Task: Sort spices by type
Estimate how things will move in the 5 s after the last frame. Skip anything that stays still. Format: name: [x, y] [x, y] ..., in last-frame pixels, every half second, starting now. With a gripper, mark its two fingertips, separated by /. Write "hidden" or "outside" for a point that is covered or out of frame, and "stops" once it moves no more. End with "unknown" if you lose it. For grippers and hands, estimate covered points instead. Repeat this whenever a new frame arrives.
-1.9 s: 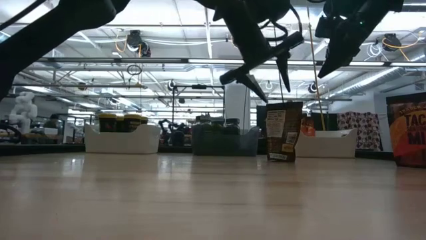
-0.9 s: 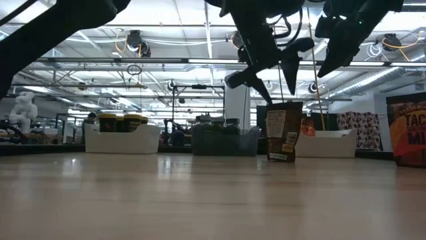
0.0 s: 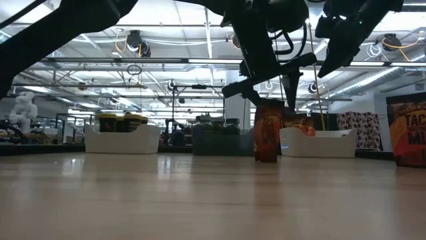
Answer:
orange taco seasoning pouch: [268, 131] [270, 130] [269, 130] [269, 125] [274, 111] [278, 97] [281, 89] [285, 86] [280, 83] [277, 84] [276, 86]
left gripper: [264, 110]/[293, 111] [262, 110]/[282, 108] [261, 111]/[272, 107] [263, 107]/[266, 105] [265, 96]/[268, 94] [268, 84]/[270, 82] [272, 79]/[275, 77] [275, 77]/[278, 75] [273, 74]/[276, 72] [270, 74]/[273, 72] [270, 75]/[272, 73]
right gripper: [317, 77]/[320, 78] [317, 77]/[320, 78] [317, 77]/[320, 78] [317, 76]/[319, 78] [316, 76]/[319, 77] [316, 75]/[318, 76] [305, 65]/[308, 67] [297, 70]/[300, 73] [289, 79]/[292, 82] [285, 81]/[288, 84] [282, 83]/[285, 87]

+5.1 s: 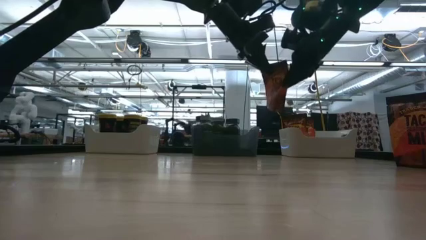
orange taco seasoning pouch: [276, 86] [274, 87] [278, 88] [283, 88] [302, 93] [318, 99] [319, 110] [321, 129] [319, 135] stops
left gripper: [270, 75]/[272, 73] [268, 79]/[272, 76] [262, 71]/[268, 69] [257, 63]/[264, 62] [239, 66]/[245, 60] [226, 70]/[231, 61] [227, 76]/[232, 67] [222, 66]/[226, 56] stops
right gripper: [282, 84]/[285, 87] [279, 84]/[282, 87] [285, 85]/[288, 87] [291, 85]/[294, 87] [308, 91]/[311, 93] [322, 98]/[325, 99] [324, 108]/[327, 109] [325, 125]/[328, 126] [324, 136]/[328, 136] [323, 135]/[329, 135] [323, 132]/[333, 133]

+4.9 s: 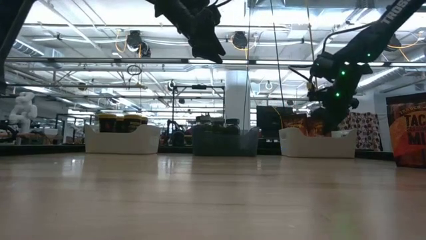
orange taco seasoning pouch: [413, 130] [413, 130] [413, 130] [413, 130] [415, 131] [416, 131] [416, 131] [418, 131] [420, 131] [422, 132] [391, 94]
right gripper: [323, 135]/[332, 134] [324, 122]/[334, 126] [320, 86]/[324, 87] [348, 80]/[352, 80] [389, 97]/[394, 96] [411, 107]/[419, 105] [403, 107]/[411, 105] [405, 116]/[411, 113] [415, 128]/[418, 125] [424, 141]/[425, 137] [386, 104]/[390, 102]

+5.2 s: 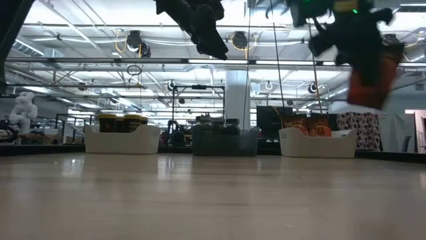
orange taco seasoning pouch: [376, 75] [340, 79] [332, 110] [329, 122] [327, 130] [325, 133] stops
left gripper: [226, 61]/[228, 51] [226, 61]/[228, 51] [226, 61]/[228, 51] [225, 61]/[228, 51] [225, 61]/[228, 51] [225, 61]/[227, 52] [224, 62]/[226, 52] [221, 56]/[224, 46] [217, 46]/[220, 37] [207, 40]/[210, 31] [176, 49]/[180, 38]
right gripper: [367, 85]/[372, 84] [333, 86]/[337, 85] [328, 115]/[331, 114] [326, 126]/[329, 125] [324, 133]/[328, 131] [323, 133]/[328, 131] [322, 126]/[327, 123] [307, 101]/[312, 99] [284, 69]/[288, 68] [265, 45]/[268, 44] [264, 55]/[268, 50]

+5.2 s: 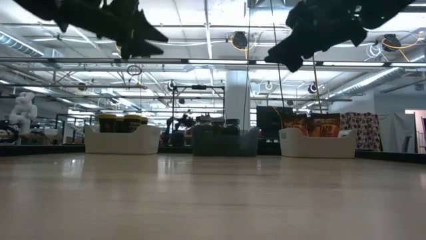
left gripper: [164, 53]/[168, 41] [157, 73]/[161, 61] [146, 78]/[148, 65] [134, 76]/[134, 61] [130, 79]/[130, 65] [130, 77]/[128, 61] [129, 78]/[129, 64] [127, 83]/[129, 71] stops
right gripper: [264, 59]/[268, 52] [280, 76]/[285, 69] [291, 86]/[295, 78] [296, 89]/[301, 82] [301, 90]/[305, 83] [305, 92]/[308, 86] [316, 99]/[317, 97] [318, 94]/[319, 91] stops

